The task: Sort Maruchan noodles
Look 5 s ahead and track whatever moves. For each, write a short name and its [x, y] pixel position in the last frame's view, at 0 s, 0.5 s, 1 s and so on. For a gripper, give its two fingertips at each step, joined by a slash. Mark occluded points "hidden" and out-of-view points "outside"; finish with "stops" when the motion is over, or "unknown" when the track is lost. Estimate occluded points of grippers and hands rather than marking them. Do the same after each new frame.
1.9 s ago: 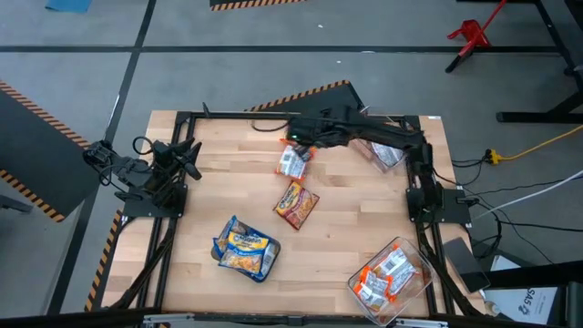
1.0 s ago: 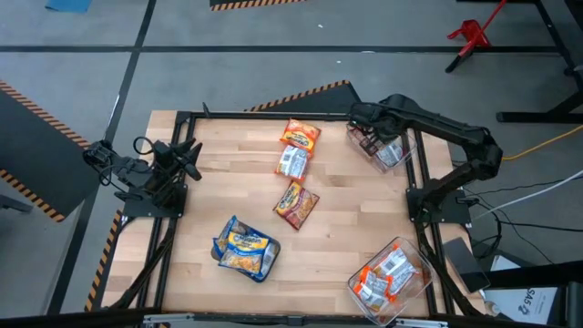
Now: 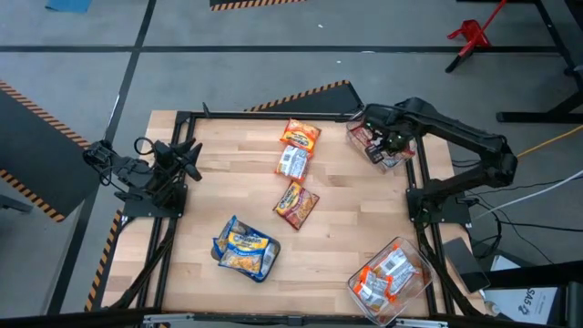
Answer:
robot's right gripper: [391, 150]/[391, 150] [406, 151]/[406, 151] [396, 144]/[396, 144] [390, 137]/[398, 132] [391, 136]/[396, 134] [395, 156]/[396, 155] [387, 150]/[387, 150] [386, 143]/[386, 143] [381, 140]/[381, 140] [338, 129]/[339, 129] [313, 186]/[321, 170]

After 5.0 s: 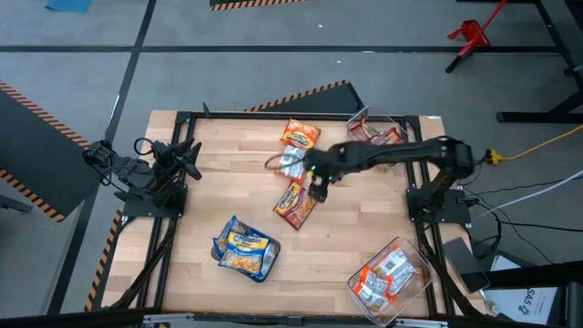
dark red noodle packet: [296, 205] [295, 205] [296, 200] [295, 198] [301, 183] [326, 148] [355, 120] [368, 119] [366, 124] stops
robot's right gripper: [313, 186]/[321, 170] [306, 203]/[312, 185] [310, 197]/[312, 193] [309, 197]/[309, 197] [309, 182]/[309, 182] [332, 145]/[332, 145] [361, 116]/[361, 116] [376, 113]/[376, 113] [377, 119]/[377, 119] [377, 122]/[377, 122] [382, 124]/[382, 123]

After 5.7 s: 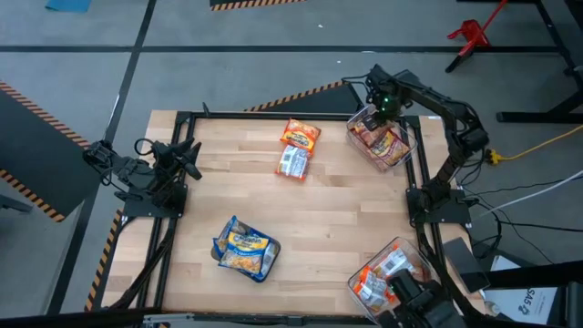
orange noodle packet: [294, 161] [294, 161] [294, 161] [294, 161] [294, 161] [294, 161] [293, 161] [293, 162] [292, 163] [318, 201] [344, 238]
robot's right gripper: [381, 125]/[387, 121] [379, 114]/[386, 110] [380, 119]/[381, 119] [378, 129]/[379, 129] [356, 106]/[357, 106] [309, 153]/[320, 141] [298, 180]/[309, 165] [299, 173]/[307, 162] [301, 178]/[301, 178] [297, 185]/[297, 185] [334, 228]/[334, 228]

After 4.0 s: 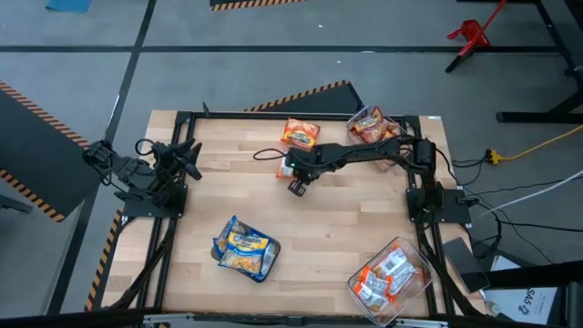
orange noodle packet: [292, 163] [318, 201] [344, 238] [369, 266] [396, 280] [412, 283] [414, 279] [409, 278] [405, 279] stops
robot's left gripper: [195, 140]/[201, 143] [199, 142]/[205, 147] [202, 146]/[207, 150] [203, 146]/[207, 150] [203, 146]/[207, 150] [202, 146]/[207, 150] [202, 146]/[207, 151] stops
robot's right gripper: [301, 178]/[301, 178] [297, 185]/[297, 185] [334, 228]/[334, 228] [384, 286]/[384, 286] [413, 299]/[413, 299] [420, 290]/[420, 290] [425, 281]/[425, 281] [407, 273]/[411, 265] [388, 259]/[395, 250] [416, 302]/[420, 298] [412, 305]/[413, 305]

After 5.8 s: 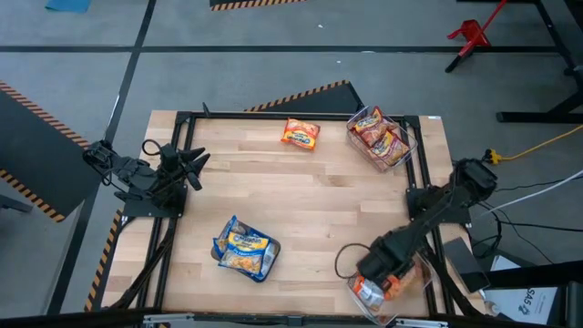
orange noodle packet: [397, 277] [386, 267] [386, 268] [385, 267] [381, 263] [376, 258] stops
orange noodle packet: [301, 133] [301, 133] [301, 133] [301, 133] [301, 133] [301, 133] [301, 133] [301, 133] [302, 134] [302, 142] [305, 171]
clear plastic container: [390, 282] [382, 277] [381, 276] [380, 276] [376, 273] [373, 269] stops
orange noodle packet: [371, 291] [364, 287] [364, 287] [363, 287] [362, 286] [359, 283] stops
robot's right gripper: [404, 274]/[404, 273] [383, 257]/[383, 257] [381, 269]/[381, 269] [374, 267]/[374, 267] [362, 260]/[362, 260] [336, 225]/[336, 225] [310, 156]/[322, 146] [306, 146]/[318, 140] [308, 150]/[313, 147] [305, 152]/[305, 152] [301, 159]/[301, 159]

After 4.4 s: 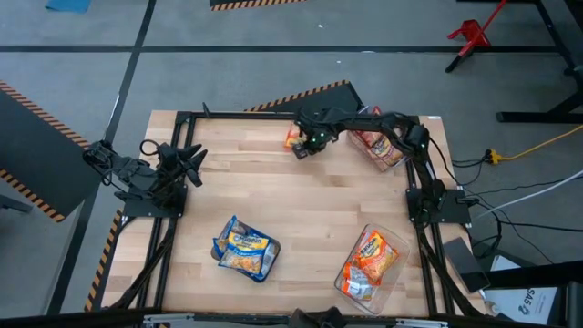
orange noodle packet: [302, 138] [301, 161] [325, 209] [345, 247] [358, 265] [359, 271] [358, 276] [360, 281] stops
robot's left gripper: [202, 145]/[207, 150] [202, 146]/[207, 150] [205, 149]/[210, 154] [206, 150]/[210, 155] [206, 150]/[210, 155] [206, 150]/[210, 155] [206, 150]/[210, 155] [206, 150]/[210, 155] [209, 151]/[210, 154] [191, 148]/[185, 152] [180, 131]/[177, 137]
robot's right gripper: [309, 153]/[309, 153] [299, 154]/[299, 154] [324, 196]/[324, 196] [348, 240]/[348, 240] [373, 266]/[373, 266] [374, 281]/[374, 281] [370, 294]/[370, 294] [367, 308]/[376, 303] [322, 255]/[330, 250] [302, 194]/[305, 179] [347, 146]/[348, 134]

